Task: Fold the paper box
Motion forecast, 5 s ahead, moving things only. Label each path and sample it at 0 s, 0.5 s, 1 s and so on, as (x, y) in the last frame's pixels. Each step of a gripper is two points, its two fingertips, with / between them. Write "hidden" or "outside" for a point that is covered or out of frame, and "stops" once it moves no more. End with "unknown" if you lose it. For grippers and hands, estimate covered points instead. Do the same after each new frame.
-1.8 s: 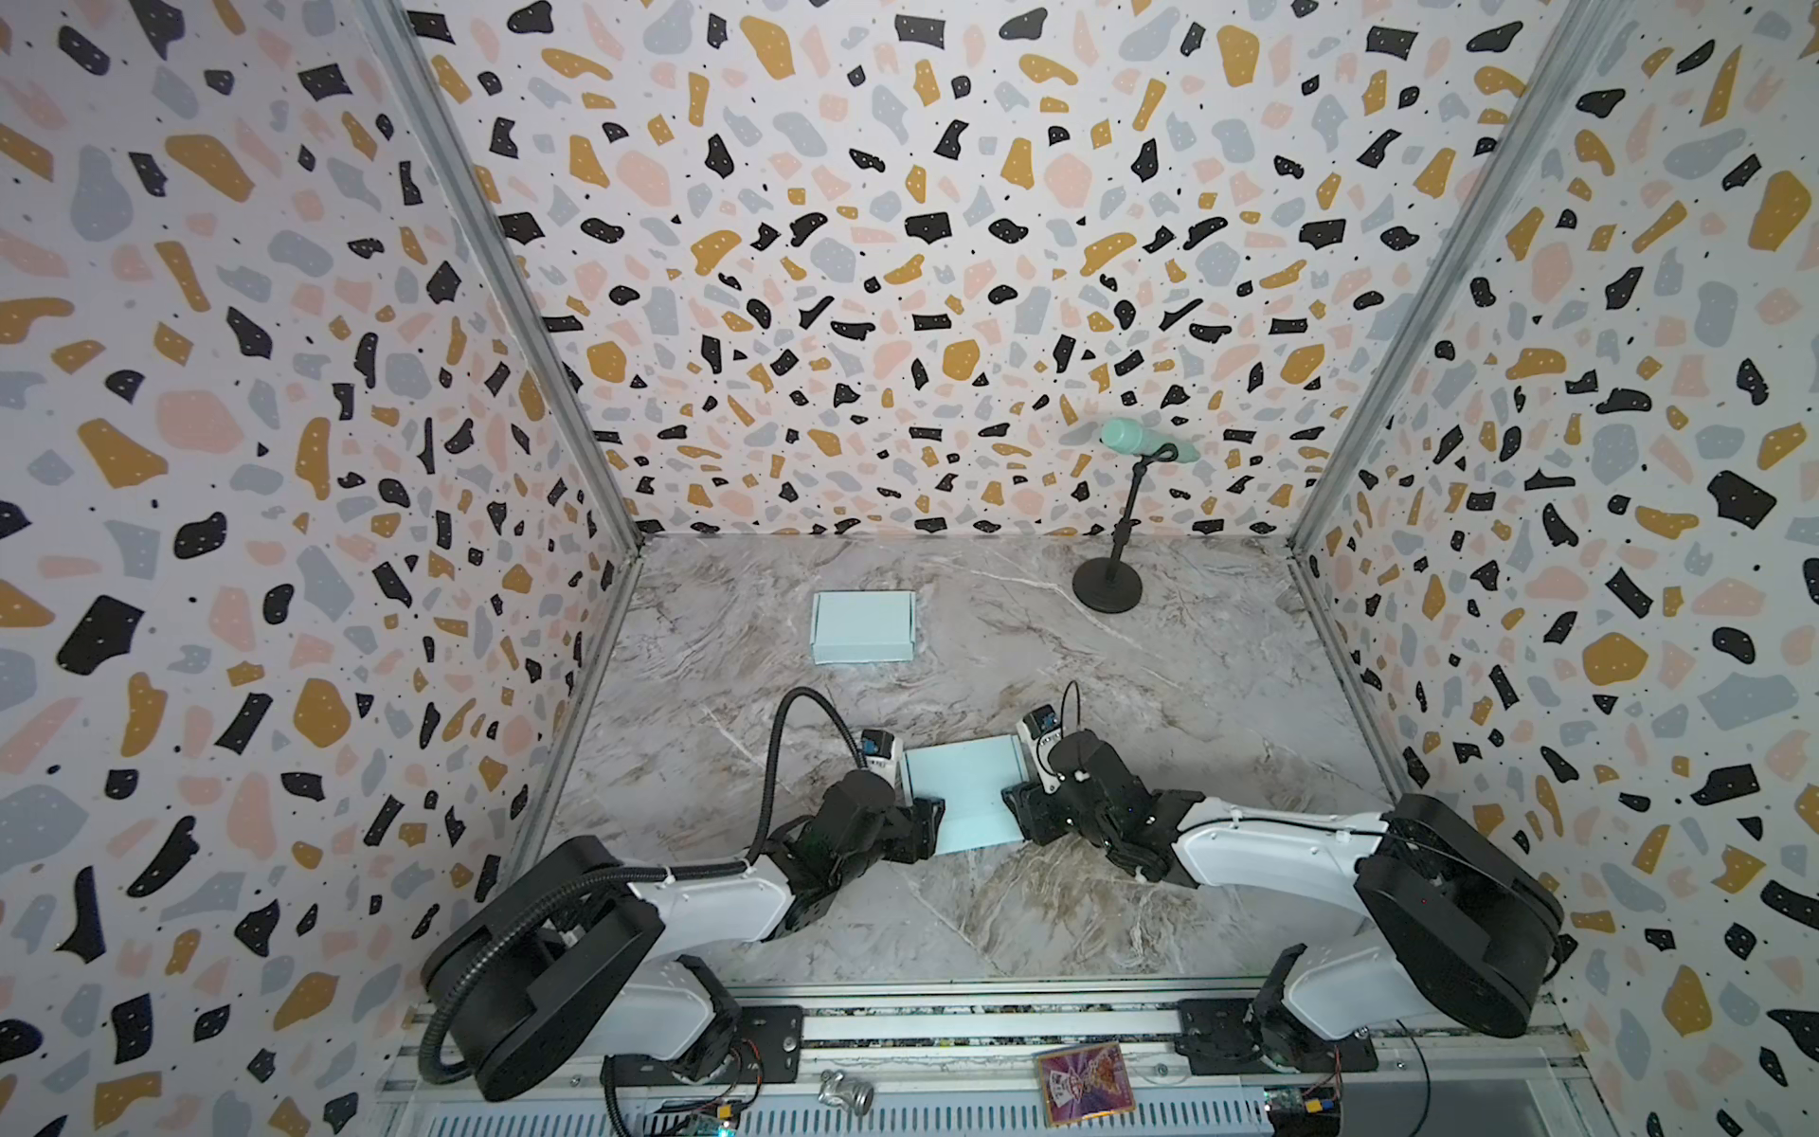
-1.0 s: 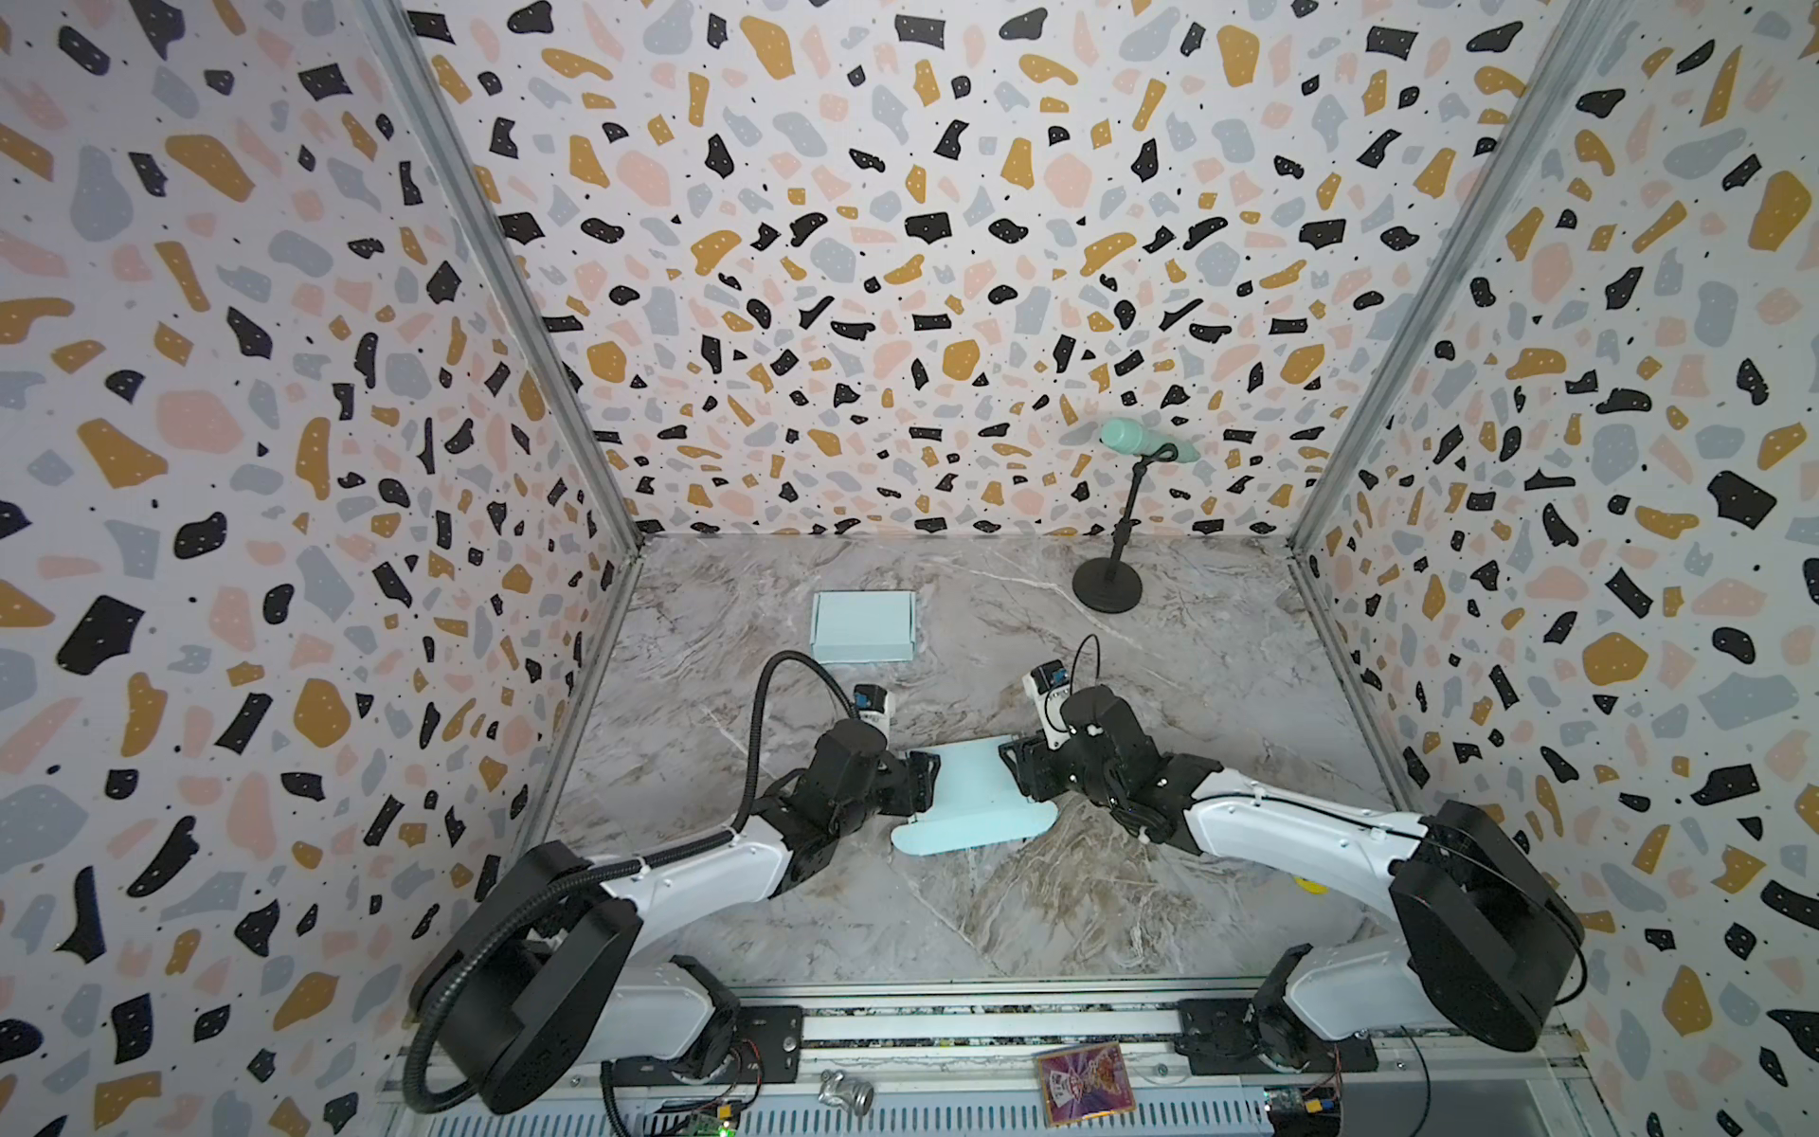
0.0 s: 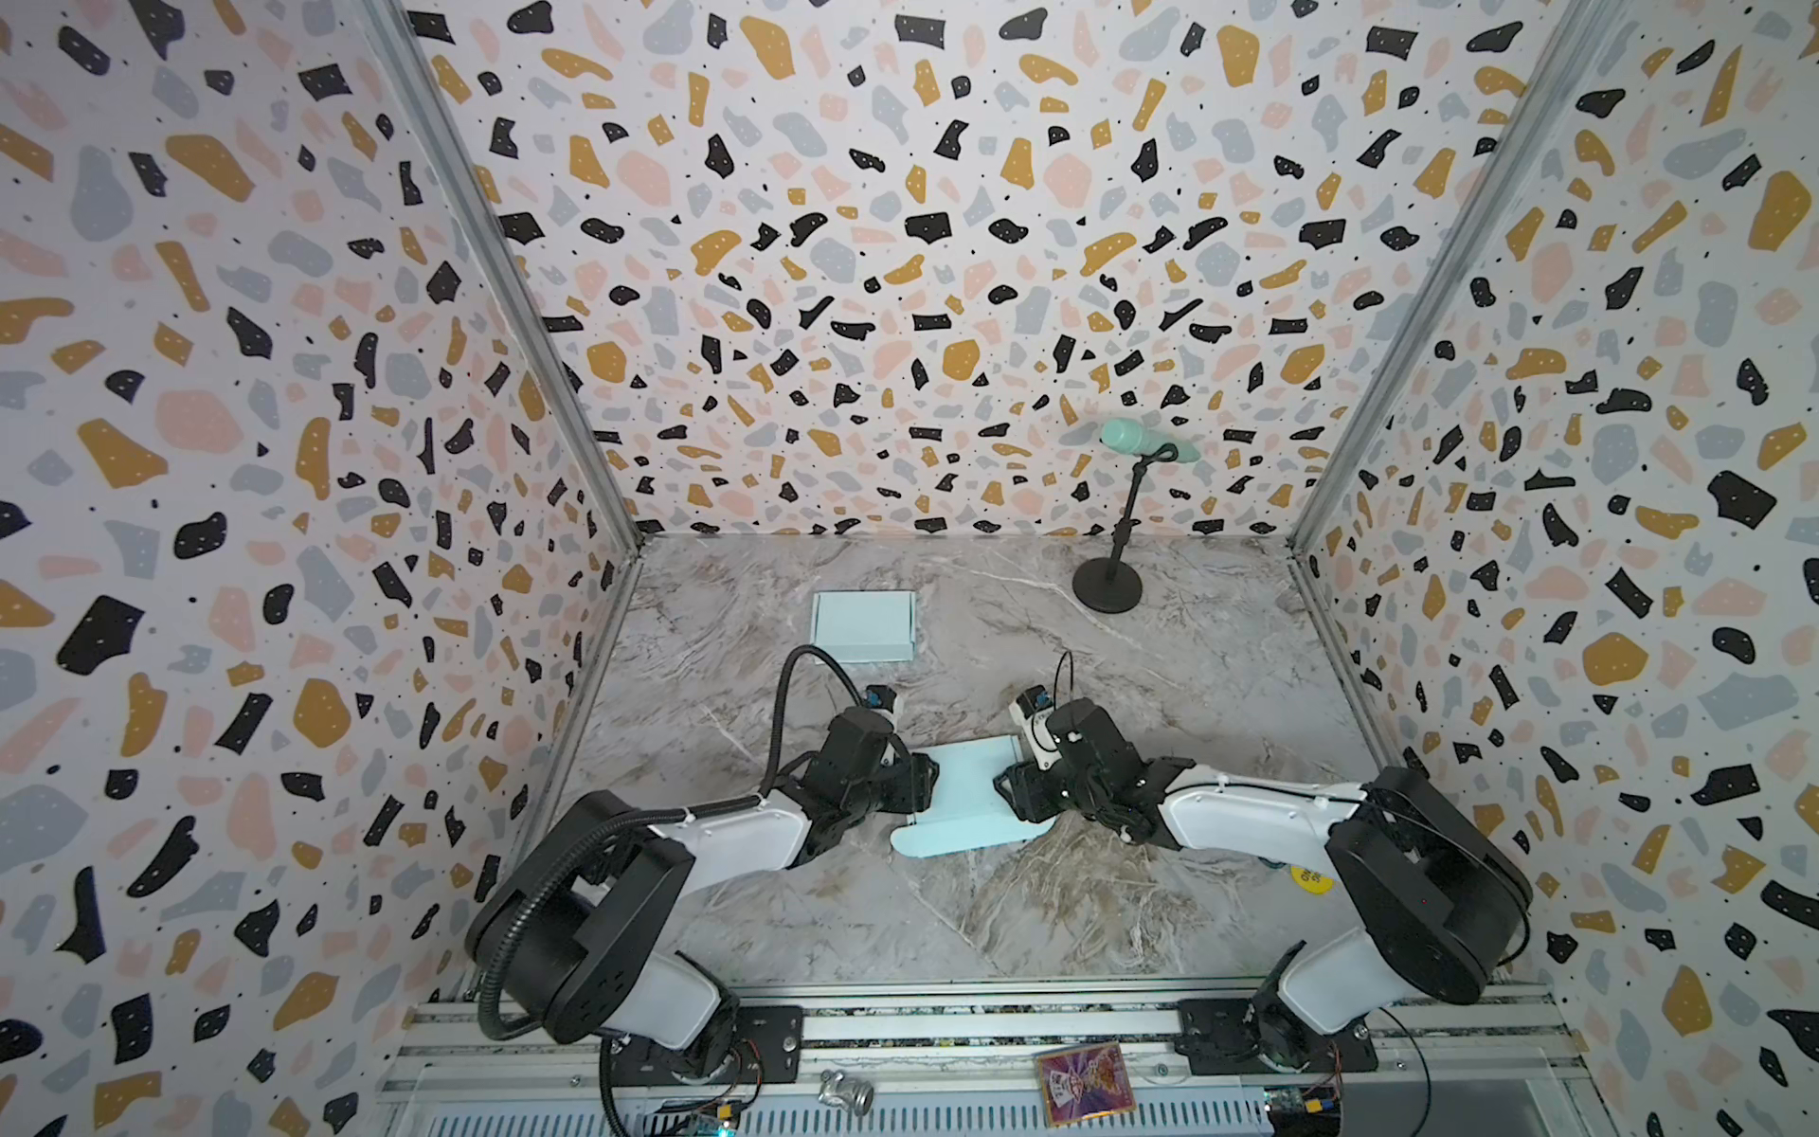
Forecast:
robot's left gripper: (893, 767)/(936, 771) (890, 765)/(934, 769) (873, 752)/(923, 758) (869, 789)/(916, 793) (884, 811)/(926, 814) (896, 821)/(936, 824) (897, 832)/(935, 834) (885, 824)/(939, 826) (884, 809)/(936, 810) stops
robot's right gripper: (994, 783)/(1025, 771) (993, 794)/(1025, 782) (1001, 780)/(1034, 768) (998, 817)/(1030, 805) (998, 830)/(1038, 817) (996, 834)/(1037, 820) (988, 837)/(1028, 823) (994, 816)/(1035, 803) (1006, 807)/(1048, 794) (1000, 820)/(1040, 805) (987, 802)/(1027, 785)

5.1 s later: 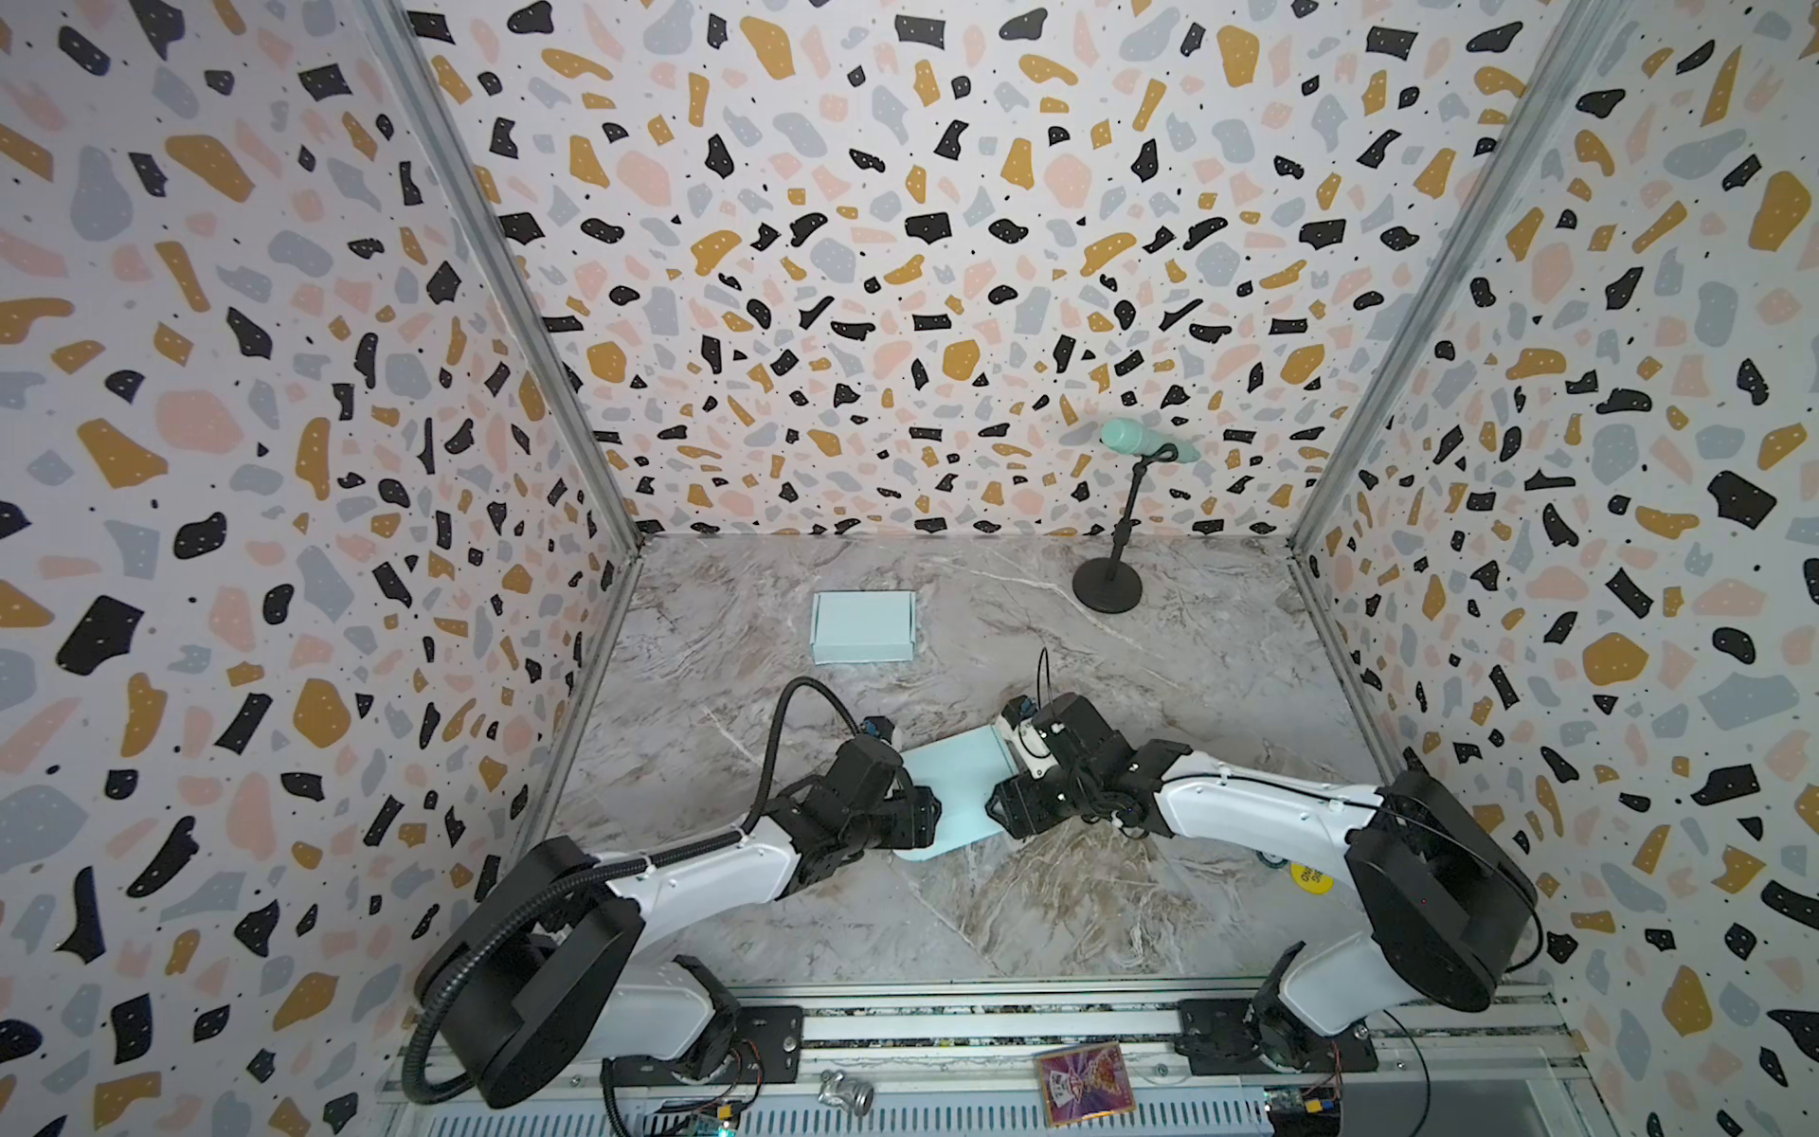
robot's left gripper: (889, 808)/(938, 809) (889, 808)/(938, 809) (889, 809)/(937, 809) (889, 810)/(937, 810) (884, 813)/(933, 814) (869, 814)/(923, 818) (877, 835)/(928, 838) stops
robot's right gripper: (985, 808)/(1025, 790) (980, 827)/(1017, 808) (975, 834)/(1010, 816) (973, 839)/(1006, 823) (980, 835)/(1006, 823) (979, 832)/(1005, 821) (976, 835)/(1002, 824) stops

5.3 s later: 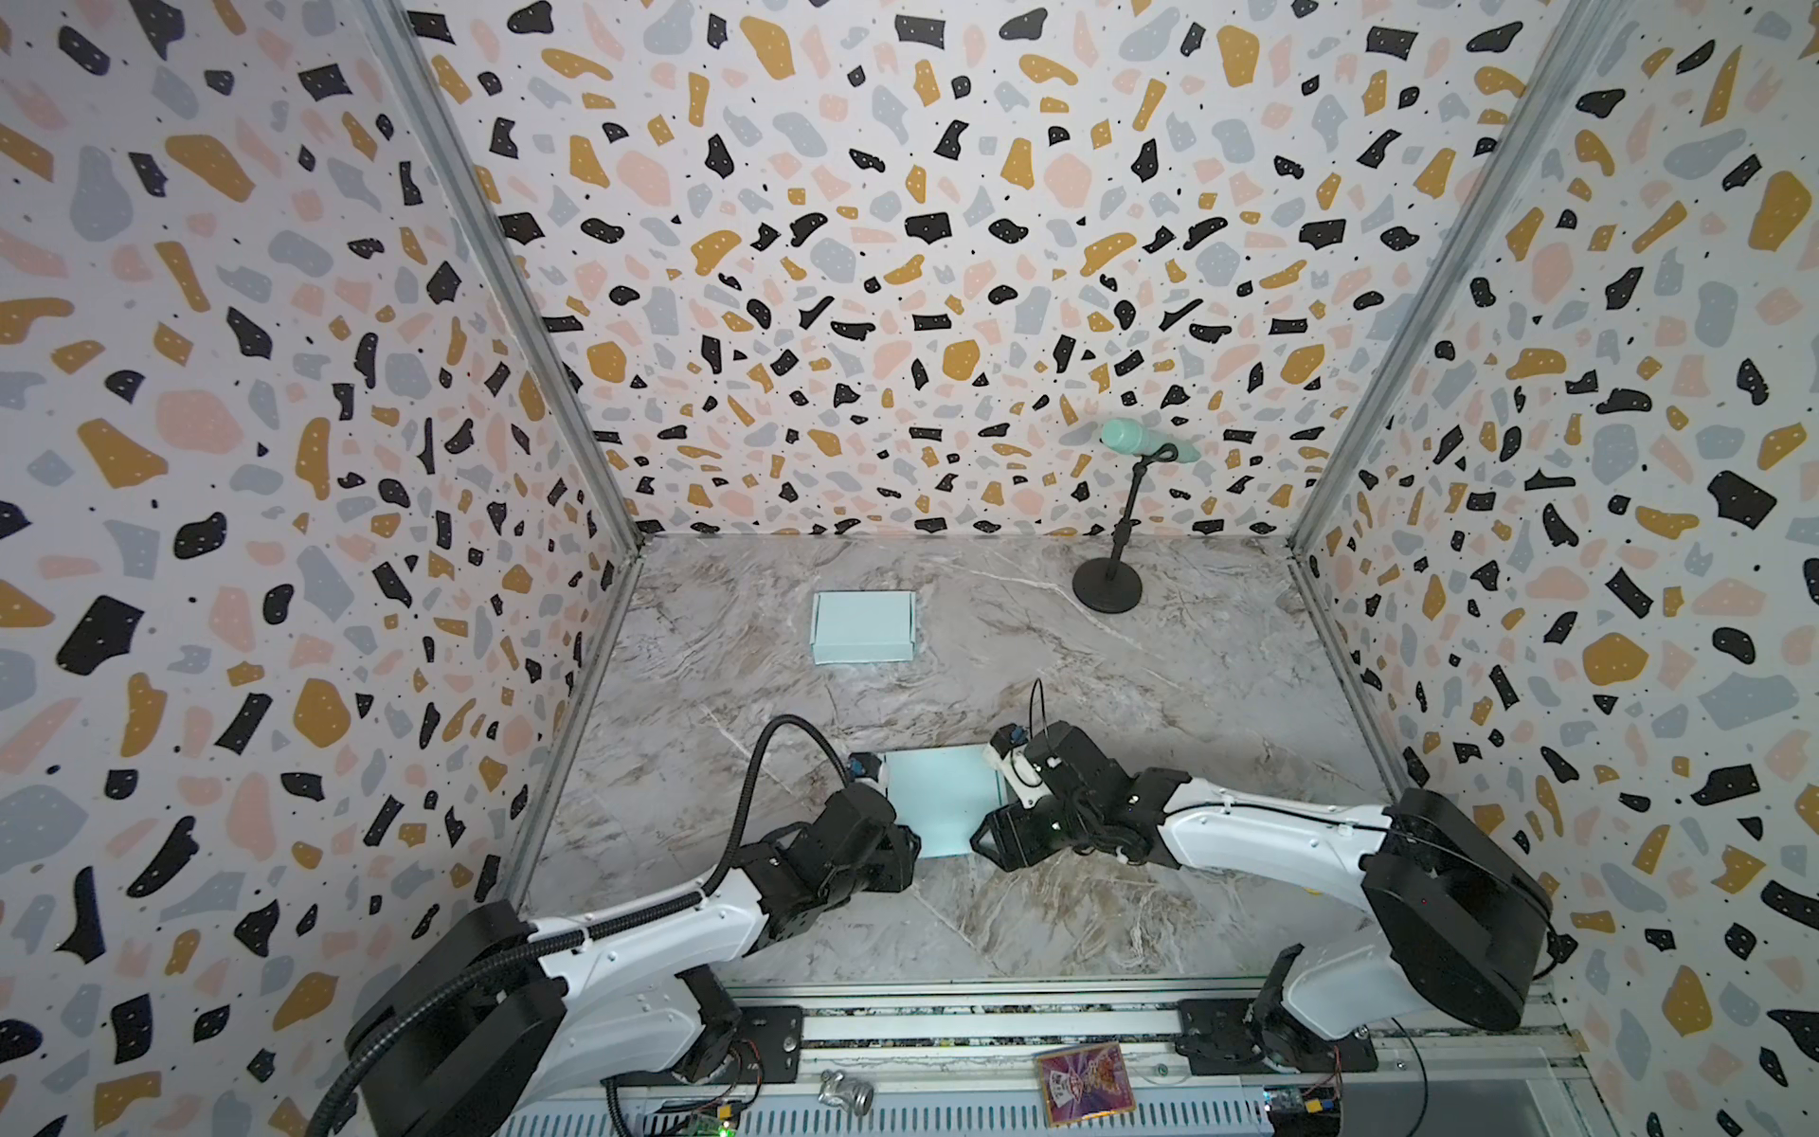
robot's left gripper: (884, 842)/(918, 843) (885, 842)/(919, 843) (886, 842)/(918, 843) (889, 841)/(917, 842) (888, 840)/(913, 842) (881, 841)/(906, 844) (879, 846)/(901, 848) (869, 844)/(899, 847) (867, 793)/(902, 796) (901, 707)/(938, 712) (911, 726)/(946, 732)
robot's right gripper: (971, 841)/(1005, 827) (988, 789)/(1027, 775) (959, 755)/(998, 738) (957, 761)/(993, 744) (957, 761)/(993, 744) (958, 760)/(992, 744) (957, 760)/(990, 744) (959, 760)/(995, 743) (965, 754)/(1002, 736) (976, 871)/(1010, 856) (962, 860)/(990, 849)

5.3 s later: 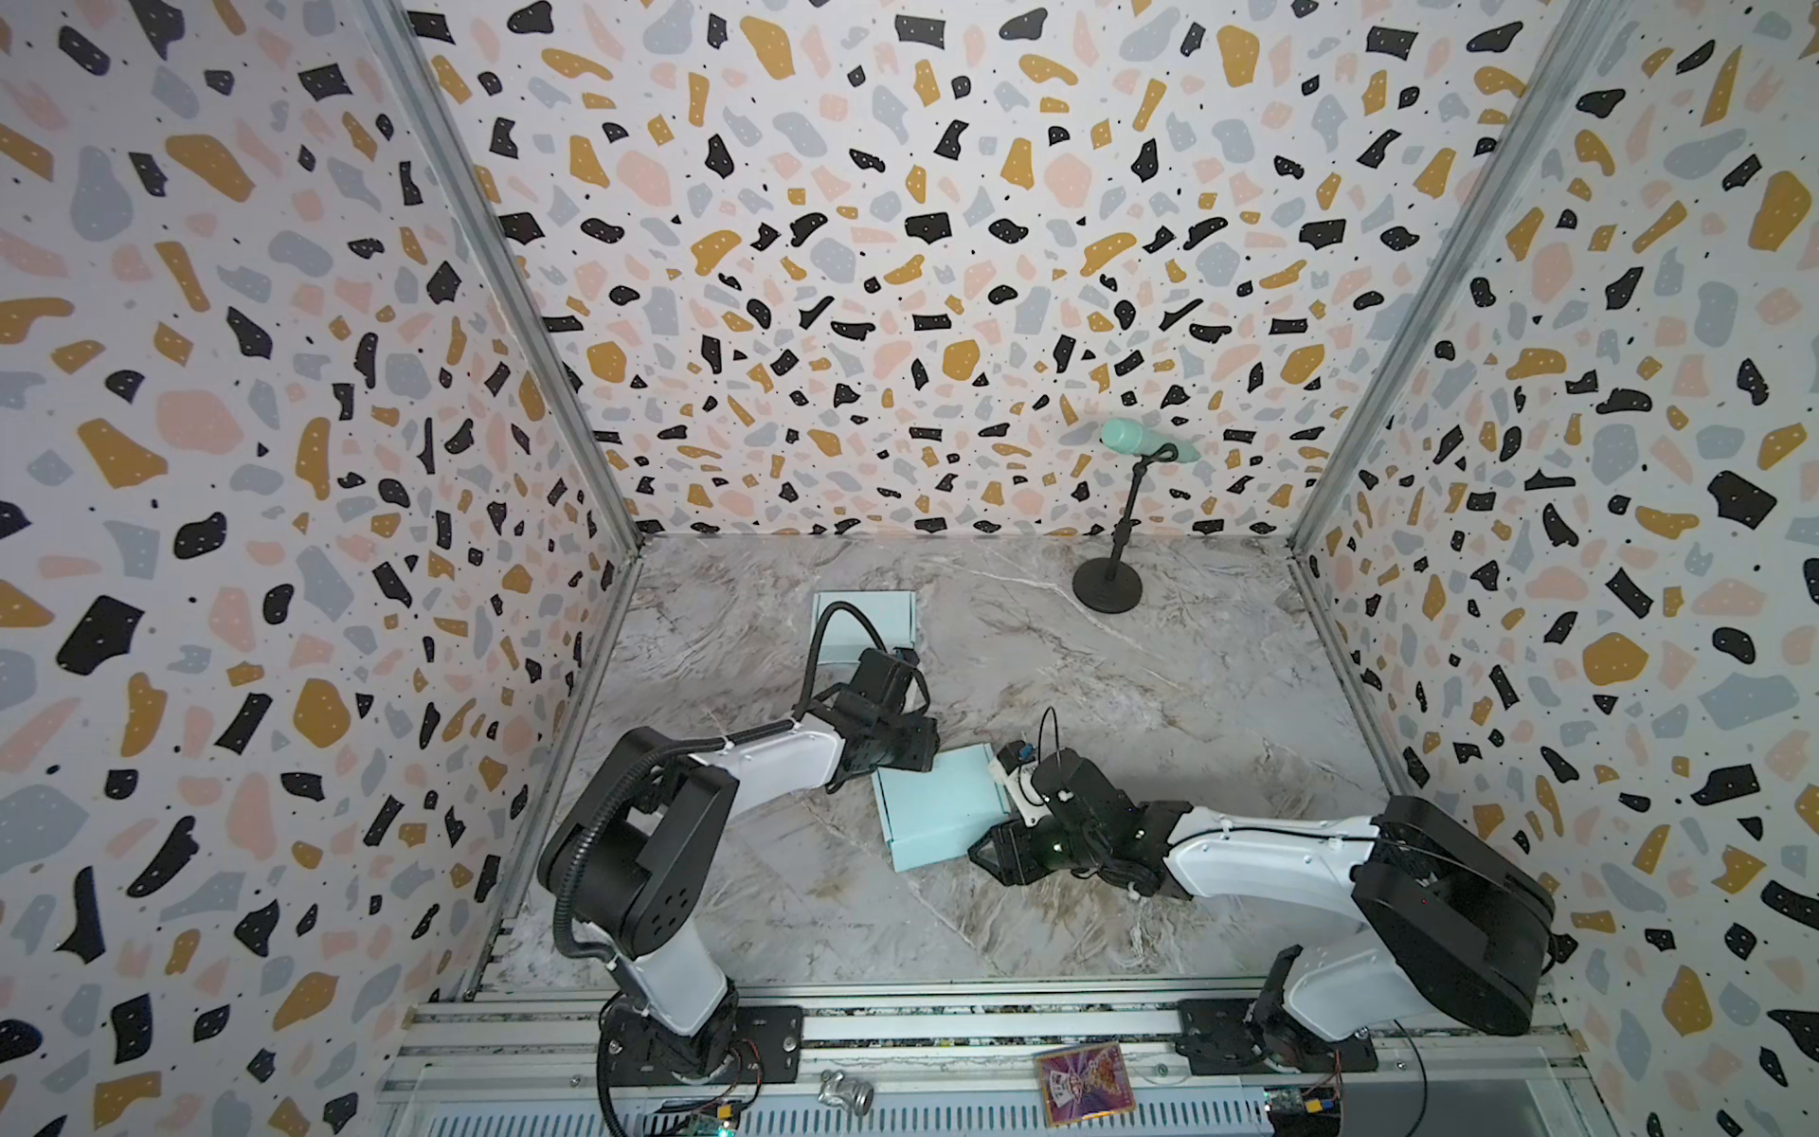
robot's left gripper: (905, 740)/(940, 746) (889, 760)/(924, 765) (883, 783)/(918, 787) (874, 806)/(909, 808) (867, 815)/(909, 816) (874, 836)/(921, 838) (888, 840)/(932, 842) stops
robot's right gripper: (969, 851)/(997, 841) (981, 831)/(1010, 823) (982, 800)/(1010, 793) (980, 785)/(1007, 777) (995, 788)/(1024, 779) (987, 847)/(1013, 836) stops

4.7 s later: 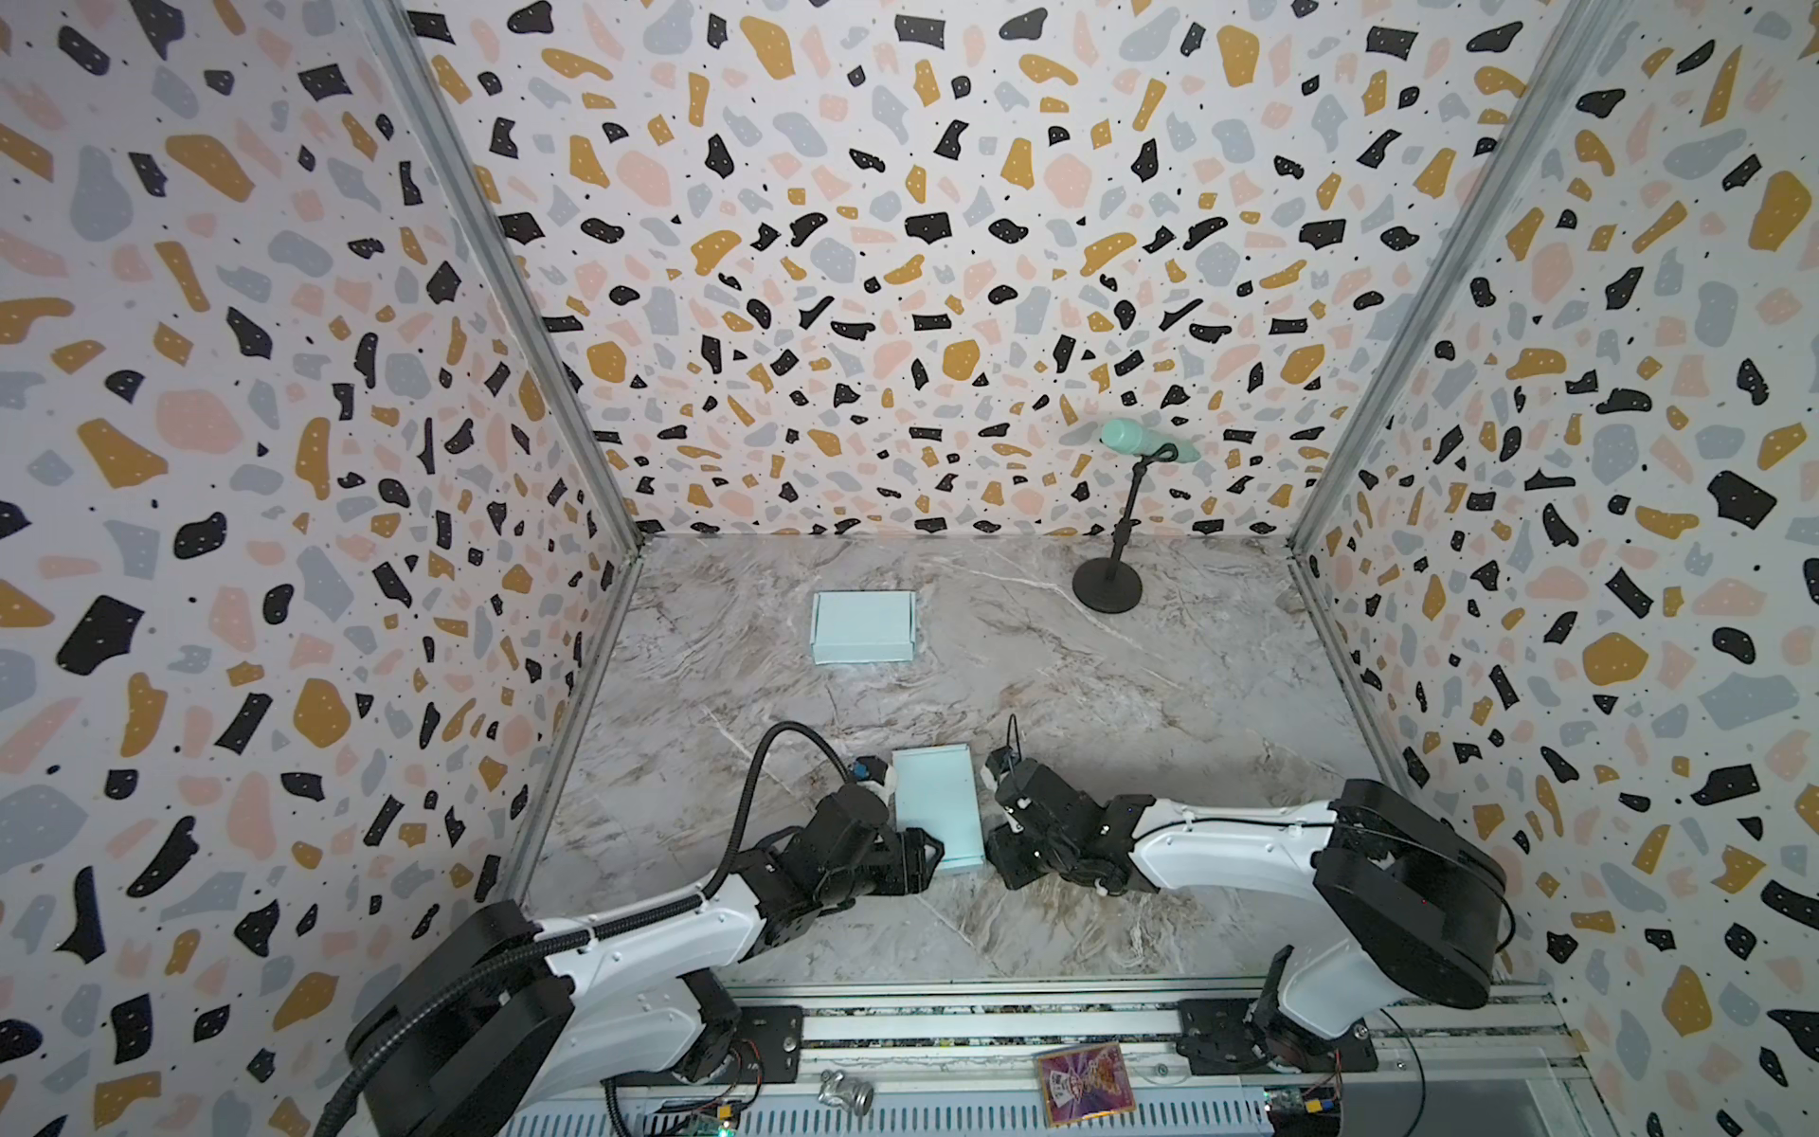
robot's left gripper: (901, 852)/(943, 851) (887, 844)/(931, 842) (883, 785)/(928, 782) (899, 776)/(941, 773) (898, 775)/(938, 770) (882, 787)/(928, 782) (891, 820)/(935, 816) (899, 824)/(943, 818) (897, 824)/(941, 820) (892, 855)/(937, 851) (901, 861)/(943, 857)
robot's right gripper: (980, 853)/(1001, 845) (1002, 846)/(1025, 839) (995, 789)/(1016, 783) (976, 771)/(997, 765) (972, 768)/(992, 761) (985, 789)/(1007, 782) (973, 817)/(995, 808) (974, 810)/(996, 802) (987, 826)/(1008, 818) (988, 847)/(1009, 839) (983, 853)/(1005, 844)

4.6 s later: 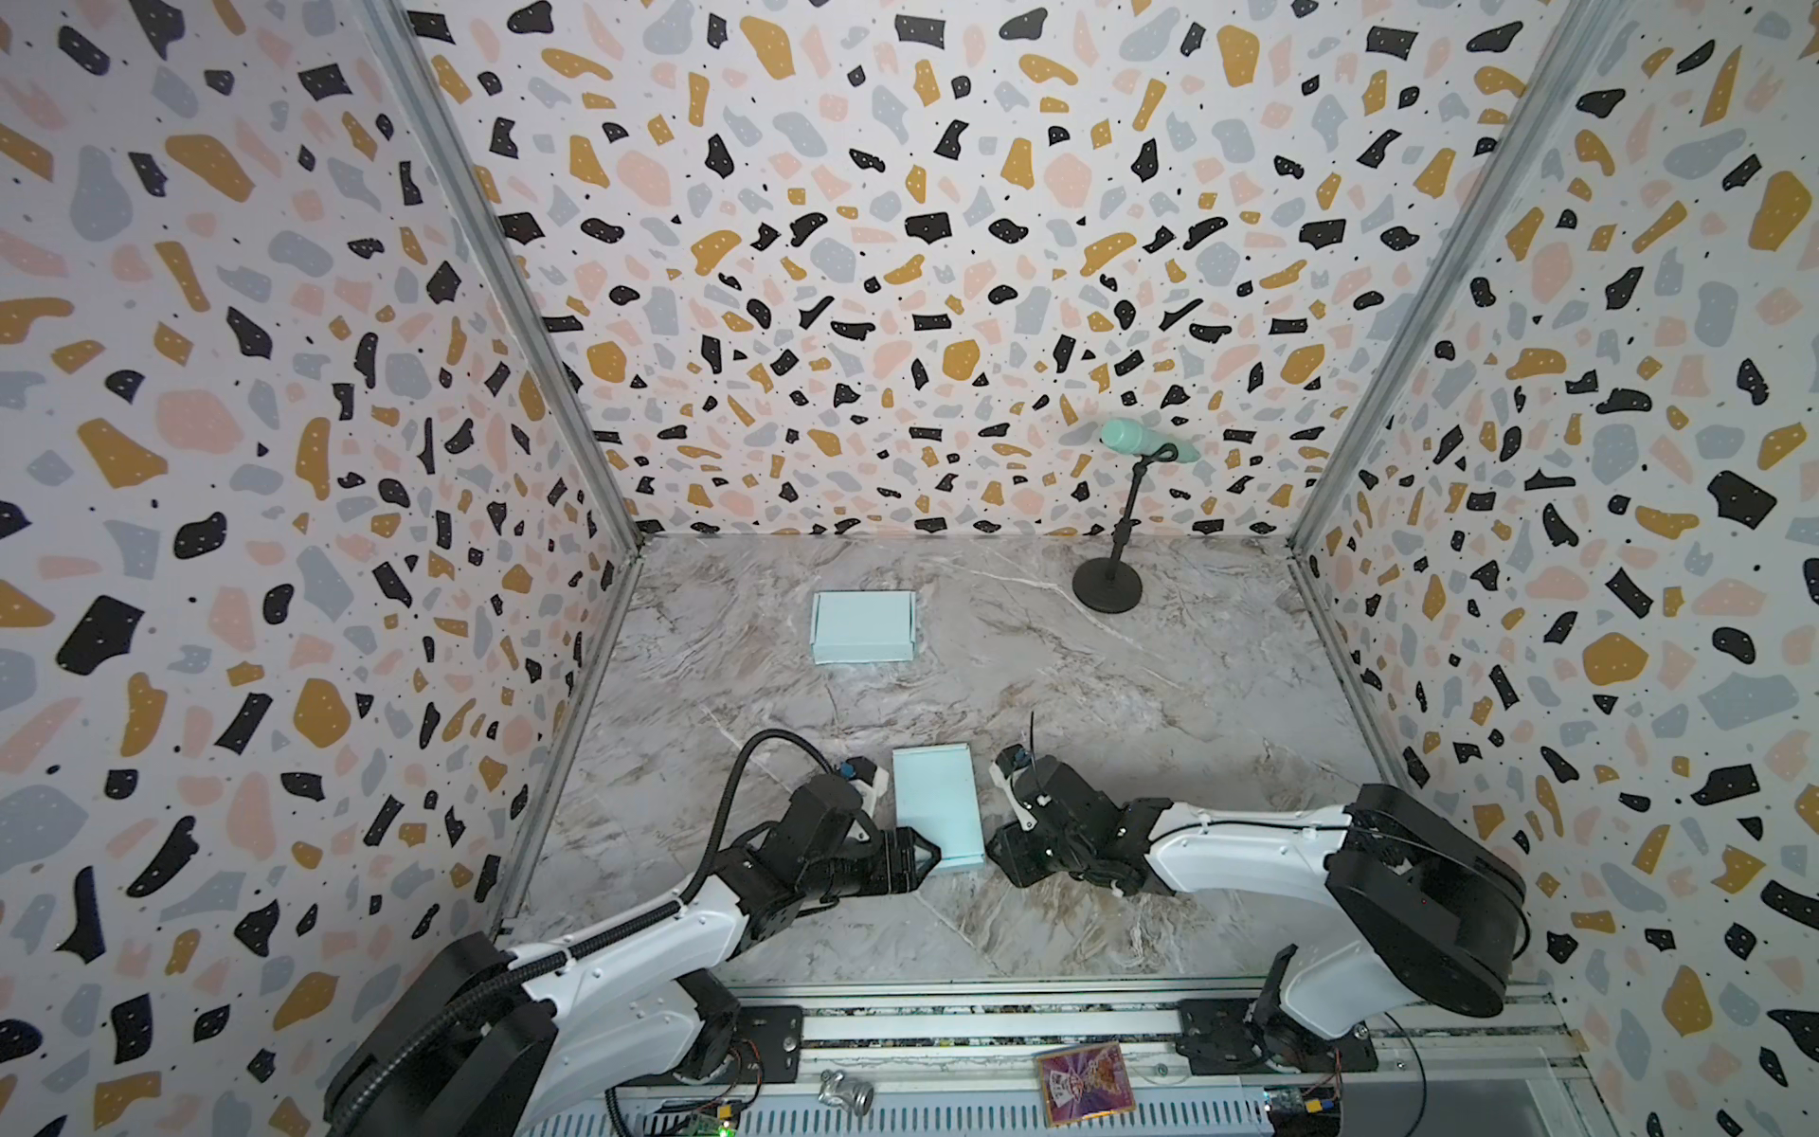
light blue paper box: (938, 807) (939, 807) (940, 807) (946, 810) (955, 813) (955, 813) (955, 812) (952, 807) (960, 805) (974, 791) (996, 753)
robot's left gripper: (894, 859)/(938, 855) (903, 863)/(945, 859) (909, 870)/(951, 864) (908, 867)/(949, 861) (897, 855)/(945, 853) (912, 884)/(958, 895) (922, 884)/(963, 892) (921, 864)/(958, 868) (918, 853)/(956, 854) (922, 829)/(959, 828) (939, 779)/(976, 777)
robot's right gripper: (986, 849)/(1008, 841) (984, 852)/(1006, 844) (986, 851)/(1008, 843) (990, 856)/(1013, 848) (996, 825)/(1029, 812) (947, 730)/(987, 709) (941, 758)/(973, 739) (955, 774)/(982, 758) (978, 788)/(1007, 773) (995, 786)/(1025, 774) (1014, 755)/(1046, 747)

